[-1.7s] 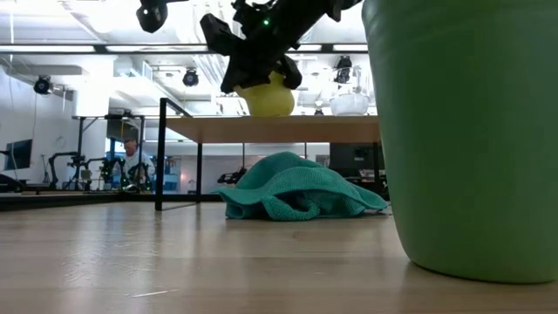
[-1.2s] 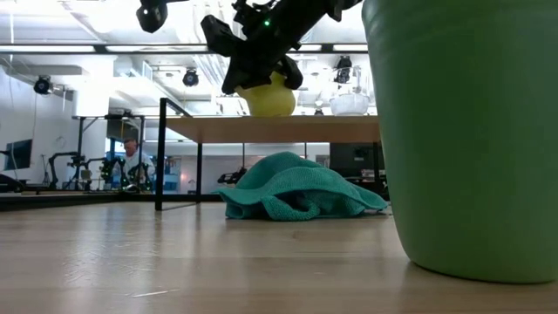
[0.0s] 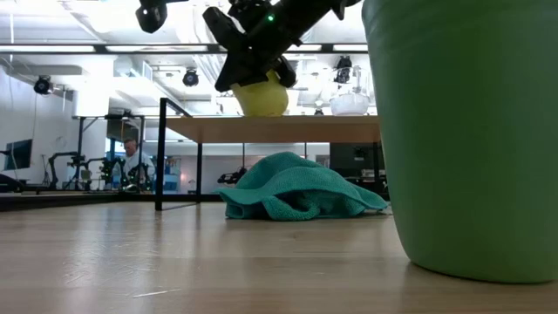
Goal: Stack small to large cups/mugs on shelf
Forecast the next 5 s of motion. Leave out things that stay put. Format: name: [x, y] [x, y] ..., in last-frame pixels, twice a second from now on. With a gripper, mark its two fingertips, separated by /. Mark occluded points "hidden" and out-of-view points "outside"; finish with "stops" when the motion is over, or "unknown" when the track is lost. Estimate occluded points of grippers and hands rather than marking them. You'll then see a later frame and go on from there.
robot's left gripper: outside outside [188, 0]/outside [218, 29]/[217, 19] [231, 45]/[229, 36] [234, 47]/[231, 40] [240, 67]/[237, 61] [240, 68]/[239, 67] [237, 66]/[237, 66] [235, 69]/[235, 69] [236, 63]/[236, 62]
robot's right gripper: [218, 86]/[218, 86] [219, 84]/[219, 84] [222, 84]/[223, 84] [223, 84]/[223, 84] [223, 84]/[223, 84] [221, 82]/[221, 82] [221, 82]/[221, 82] [221, 82]/[221, 82] [223, 72]/[224, 72] [219, 62]/[228, 69] [219, 52]/[228, 60]

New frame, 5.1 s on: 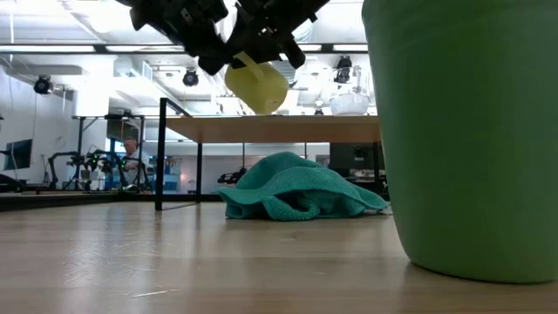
yellow mug: [256, 85] [258, 88] [259, 92] [265, 92] [264, 92] [261, 92] stops
robot's left gripper: [237, 58]/[237, 58] [241, 42]/[241, 42] [248, 53]/[248, 53] [256, 58]/[256, 58] [256, 58]/[256, 58] [257, 59]/[256, 57] [257, 61]/[256, 56] [257, 64]/[255, 59] [251, 46]/[251, 42] [236, 63]/[236, 60] [229, 77]/[229, 75]
robot's right gripper: [221, 55]/[230, 62] [227, 66]/[234, 71] [231, 77]/[239, 82] [235, 83]/[242, 87] [234, 83]/[242, 88] [234, 82]/[243, 88] [238, 88]/[248, 93] [246, 85]/[255, 90] [258, 53]/[266, 60] [275, 0]/[282, 11] outside

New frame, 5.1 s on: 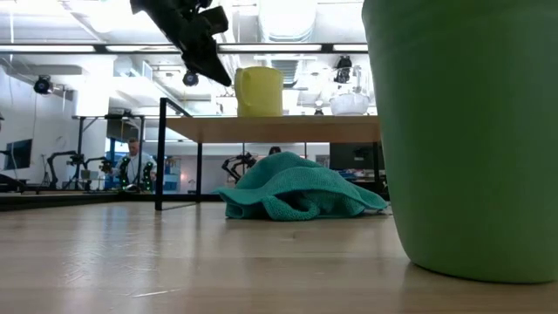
yellow mug: [259, 92] [259, 92] [261, 92] [265, 92] [270, 91] [270, 91] [270, 91] [274, 91] [281, 91] stops
robot's left gripper: [227, 81]/[228, 79] [226, 86]/[226, 85] [237, 82]/[237, 79] [238, 80]/[239, 77] [242, 75]/[243, 72] [246, 70]/[248, 66] [238, 77]/[238, 73] [245, 80]/[246, 76] [252, 75]/[253, 71] [253, 74]/[254, 70] [256, 70]/[257, 65]

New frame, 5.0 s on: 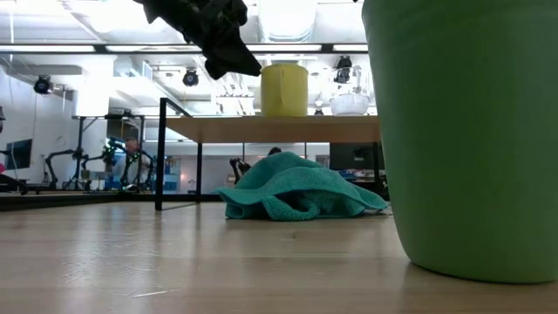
green cup: [474, 131] [474, 131] [474, 131] [474, 131] [474, 131] [462, 121] [375, 97] [262, 58] [221, 10] [227, 17] [222, 24]
robot's left gripper: [256, 70]/[257, 65] [232, 63]/[232, 58] outside outside outside outside outside outside outside outside outside
robot's right gripper: outside outside outside [400, 5]/[396, 33] [465, 8]/[451, 49] [421, 43]/[416, 57] [378, 60]/[378, 60] [291, 40]/[291, 40] outside [264, 1]/[264, 1] [263, 7]/[263, 7]

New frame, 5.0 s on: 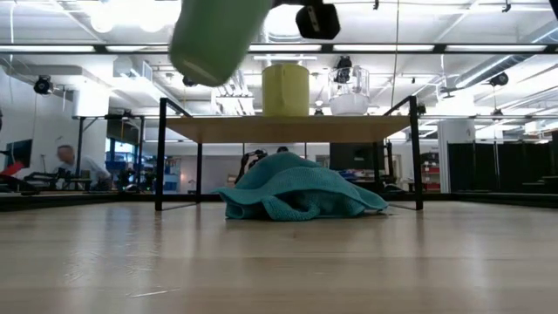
green cup: [222, 24] [215, 21] [207, 18] [205, 14] [206, 10] [214, 16] [220, 21] [219, 26] [202, 49] [220, 51] [219, 53]
robot's left gripper: outside outside outside outside outside outside outside outside outside outside [199, 3]/[199, 3]
robot's right gripper: [263, 7]/[263, 7] [252, 9]/[252, 9] outside outside outside outside outside outside outside outside outside

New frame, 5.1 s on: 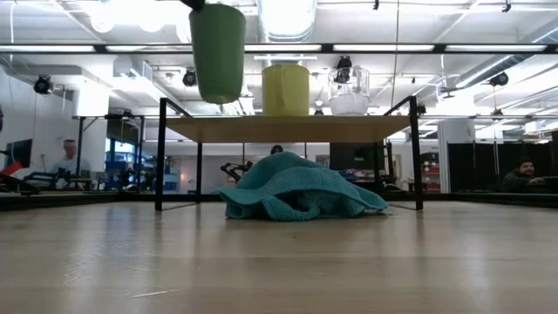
green cup: [218, 53] [218, 68] [219, 82] stops
robot's left gripper: [202, 6]/[202, 6] [207, 31]/[207, 31] [209, 46]/[209, 46] [212, 52]/[212, 52] [212, 47]/[212, 47] [212, 46]/[212, 46] [211, 48]/[209, 46] [206, 29]/[205, 26] outside outside outside

